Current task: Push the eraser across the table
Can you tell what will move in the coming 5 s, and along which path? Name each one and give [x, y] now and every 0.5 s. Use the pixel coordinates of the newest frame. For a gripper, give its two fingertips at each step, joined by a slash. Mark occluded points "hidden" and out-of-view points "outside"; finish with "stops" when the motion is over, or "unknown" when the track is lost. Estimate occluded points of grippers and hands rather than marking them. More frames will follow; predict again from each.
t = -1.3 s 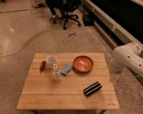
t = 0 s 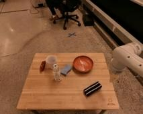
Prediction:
black eraser with white stripes: [93, 89] [93, 89] [93, 89] [93, 89] [93, 89] [93, 89] [93, 89] [92, 89] [90, 90] [88, 91] [86, 92]
robot's right gripper: [110, 81]/[106, 68] [110, 81]/[106, 68] [110, 81]/[106, 68] [108, 84]/[105, 72] [105, 83]/[103, 77] [103, 80]/[102, 80] [101, 81]/[101, 80] [100, 83]/[100, 82] [98, 86]/[98, 85] [97, 87]/[96, 86] [95, 90]/[95, 89]

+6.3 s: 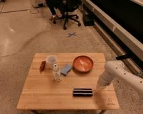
black eraser with white stripes: [83, 92] [83, 92] [83, 92] [83, 92] [82, 92] [79, 93] [75, 94] [71, 96] [67, 97] [64, 98] [60, 98]
robot's right gripper: [96, 88]/[96, 87] [97, 90]/[96, 89] [97, 90]/[96, 89] [95, 91]/[95, 90] [92, 91]/[92, 91] [88, 91]/[88, 90] [85, 92]/[84, 91] [81, 95]/[81, 94] [78, 97]/[78, 96] [74, 98]/[74, 97] [71, 99]/[70, 98]

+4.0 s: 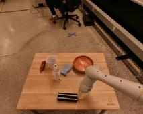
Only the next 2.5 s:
black eraser with white stripes: [67, 97] [64, 98] [60, 98] [56, 98] [54, 98] [53, 98]
robot's right gripper: [78, 97]/[78, 96] [74, 98]/[74, 97] [71, 99]/[70, 98] [67, 99]/[66, 98] [64, 100]/[63, 99] [63, 101]/[61, 99]

